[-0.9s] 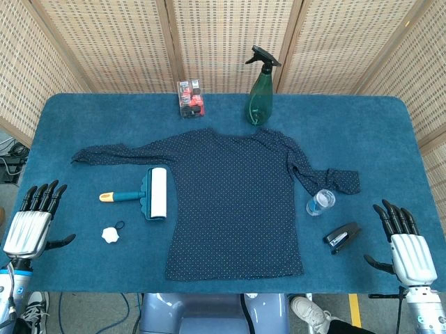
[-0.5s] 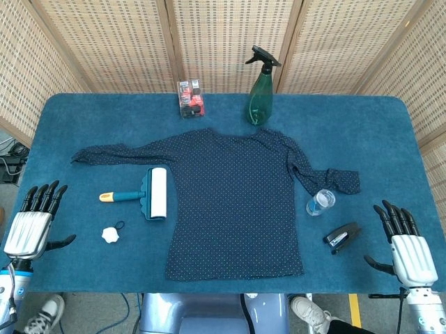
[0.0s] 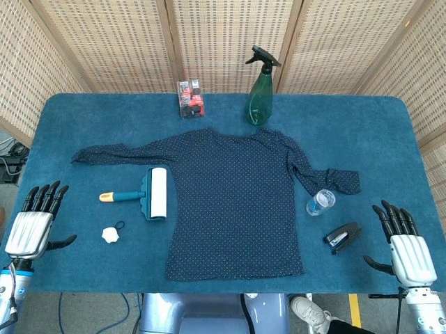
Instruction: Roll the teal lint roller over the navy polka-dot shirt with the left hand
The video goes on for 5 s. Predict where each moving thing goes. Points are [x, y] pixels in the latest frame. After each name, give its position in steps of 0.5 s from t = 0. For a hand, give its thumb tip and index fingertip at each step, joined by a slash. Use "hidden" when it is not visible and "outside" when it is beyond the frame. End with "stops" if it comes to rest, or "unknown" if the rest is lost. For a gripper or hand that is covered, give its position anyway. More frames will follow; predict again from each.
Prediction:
teal lint roller: [144, 195] [144, 195] [144, 195] [144, 195] [144, 195] [144, 195] [144, 195] [143, 194] [146, 192] [154, 182] [171, 180]
left robot hand: [77, 235]/[68, 186] [82, 227]/[73, 177] [93, 212]/[90, 178] [104, 199]/[104, 179] [116, 196]/[114, 185] [121, 201]/[118, 188] [123, 203]/[121, 190] [124, 203]/[122, 192] [125, 200]/[123, 190] [132, 190]/[128, 181] [148, 187]/[146, 179]
right robot hand: [363, 256]/[373, 205] [365, 255]/[376, 204] [368, 253]/[379, 202] [370, 251]/[383, 201] [372, 249]/[386, 200] [373, 249]/[387, 199] [373, 249]/[387, 199] [373, 249]/[387, 199] [373, 248]/[387, 199] [376, 248]/[390, 198] [380, 247]/[396, 198]

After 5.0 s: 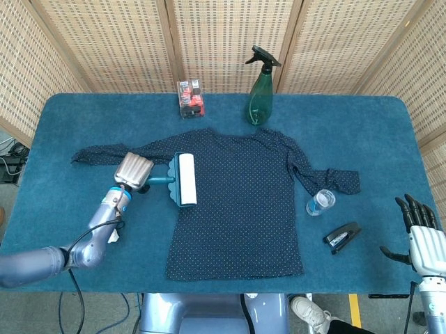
teal lint roller: [171, 180] [180, 184] [197, 189] [218, 191] [213, 190] [176, 184] [174, 183] [200, 184] [215, 186] [191, 184] [160, 182]
left robot hand: [148, 187]/[146, 179] [157, 190]/[157, 182] [174, 193]/[177, 186] [199, 196]/[202, 188] [194, 193]/[198, 186] [155, 188]/[159, 180] [153, 188]/[157, 180] [182, 189]/[185, 182] [198, 192]/[201, 184] [173, 189]/[176, 182] [139, 188]/[142, 180]
right robot hand: [380, 247]/[396, 198] [380, 246]/[397, 197] [379, 247]/[394, 198] [380, 248]/[395, 198] [379, 248]/[394, 199] [375, 250]/[389, 201] [375, 250]/[388, 200] [376, 250]/[390, 200] [379, 249]/[393, 200] [376, 251]/[389, 201] [371, 253]/[382, 202]

